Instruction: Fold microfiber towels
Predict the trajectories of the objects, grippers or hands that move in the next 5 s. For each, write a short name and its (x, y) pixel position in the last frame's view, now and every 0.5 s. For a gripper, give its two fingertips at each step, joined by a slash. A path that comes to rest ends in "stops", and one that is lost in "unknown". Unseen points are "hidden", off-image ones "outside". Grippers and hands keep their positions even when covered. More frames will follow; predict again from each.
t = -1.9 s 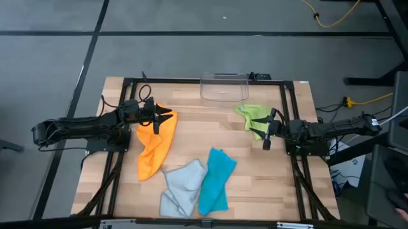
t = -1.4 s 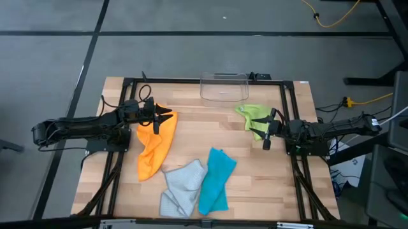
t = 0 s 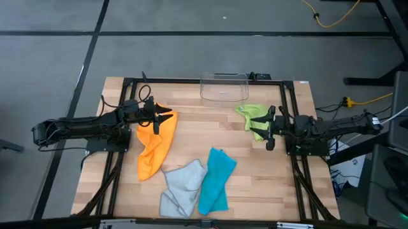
lime green microfiber towel: (258, 122) (258, 122) (258, 122) (258, 122) (258, 122) (258, 121) (257, 120) (242, 127) (217, 143) (220, 152) (224, 149)
robot's left gripper: (172, 111)/(173, 115) (172, 106)/(173, 110) (171, 108)/(173, 112) (171, 108)/(173, 112) (171, 108)/(173, 112) (171, 108)/(173, 112) (171, 108)/(173, 112) (173, 115)/(174, 119) (177, 123)/(176, 128) (208, 133)/(208, 138) (224, 145)/(224, 150)
robot's right gripper: (249, 128)/(250, 119) (252, 121)/(257, 116) (262, 134)/(268, 130) (264, 141)/(269, 136) (261, 143)/(265, 138) (263, 140)/(264, 139) (267, 130)/(267, 130) (242, 120)/(242, 120) (228, 132)/(228, 132) (240, 150)/(240, 150) (248, 150)/(248, 150)

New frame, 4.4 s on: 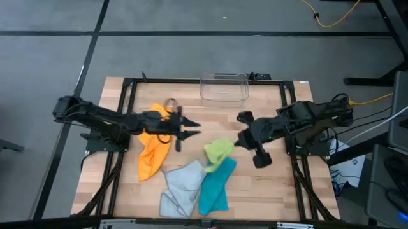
lime green microfiber towel: (219, 153) (223, 149) (228, 146) (229, 140) (226, 134) (225, 138) (225, 143) stops
robot's left gripper: (203, 128)/(203, 134) (222, 143)/(222, 148) (227, 141)/(227, 147) (228, 138)/(230, 145) (217, 119)/(221, 125) (215, 118)/(218, 124) (220, 128)/(222, 134) (223, 123)/(226, 130) (224, 124)/(226, 131) (224, 122)/(227, 129) (224, 126)/(226, 133)
robot's right gripper: (237, 147)/(237, 147) (249, 153)/(249, 153) (246, 131)/(246, 131) (237, 119)/(237, 119) (234, 121)/(234, 121) (236, 130)/(236, 130) (233, 131)/(233, 131) (224, 130)/(224, 130) (224, 126)/(224, 126) (232, 136)/(232, 136) (233, 136)/(233, 136)

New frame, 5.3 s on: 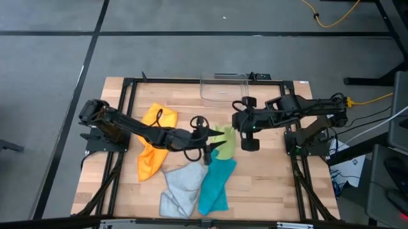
robot's left gripper: (225, 133)/(227, 140) (223, 126)/(226, 132) (229, 126)/(232, 133) (230, 129)/(232, 136) (229, 125)/(232, 132) (224, 121)/(228, 127) (217, 124)/(220, 130) (210, 123)/(214, 128) (212, 118)/(215, 124) (213, 136)/(214, 142) (209, 146)/(210, 152)
robot's right gripper: (234, 126)/(234, 126) (233, 129)/(233, 129) (233, 130)/(233, 130) (233, 128)/(233, 128) (231, 128)/(231, 128) (231, 128)/(231, 128) (231, 128)/(231, 128) (234, 130)/(234, 130) (240, 144)/(240, 144) stops

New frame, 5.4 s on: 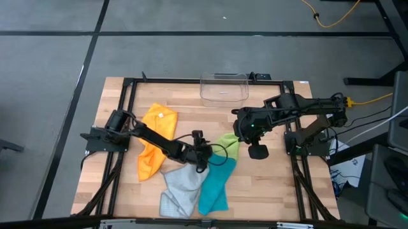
lime green microfiber towel: (225, 146) (225, 146) (225, 146) (225, 146) (225, 146) (225, 146) (224, 144) (224, 143) (211, 119) (206, 101) (207, 115)
robot's left gripper: (210, 142)/(211, 148) (213, 148)/(214, 153) (213, 145)/(213, 150) (216, 143)/(215, 148) (217, 145)/(216, 149) (218, 142)/(217, 147) (218, 145)/(218, 145) (213, 133)/(213, 133) (190, 98)/(190, 98) (181, 84)/(181, 84) (182, 109)/(182, 109)
robot's right gripper: (239, 142)/(239, 142) (239, 142)/(239, 142) (239, 142)/(239, 142) (239, 142)/(239, 142) (239, 142)/(239, 142) (239, 142)/(239, 142) (239, 142)/(239, 142) (241, 142)/(241, 142) (241, 112)/(241, 112) (247, 90)/(247, 90) (245, 118)/(245, 118)

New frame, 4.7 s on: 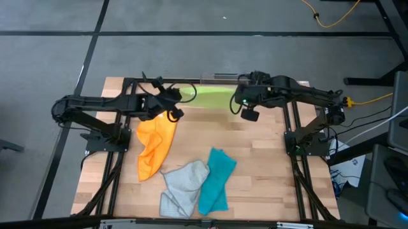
lime green microfiber towel: (207, 98) (207, 124) (211, 138) (213, 143) (213, 141) stops
robot's left gripper: (179, 91)/(179, 91) (182, 122)/(182, 122) (184, 152)/(184, 152) (187, 151)/(187, 151) (187, 138)/(187, 138) (186, 134)/(186, 134) (182, 130)/(184, 133) (179, 132)/(182, 135) (193, 134)/(195, 137) (191, 124)/(193, 127) (184, 129)/(186, 132)
robot's right gripper: (246, 96)/(246, 96) (246, 129)/(246, 129) (247, 149)/(247, 149) (243, 149)/(243, 149) (240, 133)/(240, 133) (241, 130)/(241, 130) (240, 131)/(241, 126) (248, 137)/(249, 133) (234, 139)/(234, 134) (239, 128)/(240, 124) (229, 138)/(230, 134)

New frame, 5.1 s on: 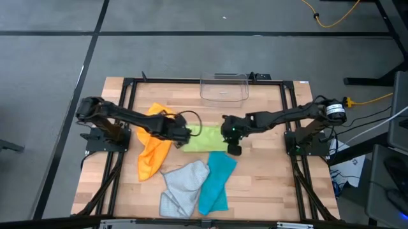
lime green microfiber towel: (212, 138) (212, 138) (212, 138) (212, 138) (212, 138) (212, 138) (212, 138) (215, 137) (216, 139) (217, 141) (221, 145)
robot's left gripper: (173, 125)/(175, 128) (162, 115)/(165, 118) (160, 114)/(163, 118) (160, 114)/(163, 118) (161, 114)/(164, 118) (162, 115)/(165, 118) (163, 115)/(166, 118) (163, 116)/(166, 119) (163, 117)/(166, 120) (171, 125)/(174, 129) (189, 156)/(189, 160)
robot's right gripper: (222, 143)/(222, 139) (197, 150)/(196, 145) (187, 155)/(186, 148) (188, 152)/(188, 141) (189, 157)/(188, 147) (187, 154)/(187, 144) (187, 149)/(187, 147) (191, 148)/(191, 148) (196, 153)/(196, 153) (201, 160)/(201, 160) (206, 164)/(206, 164)

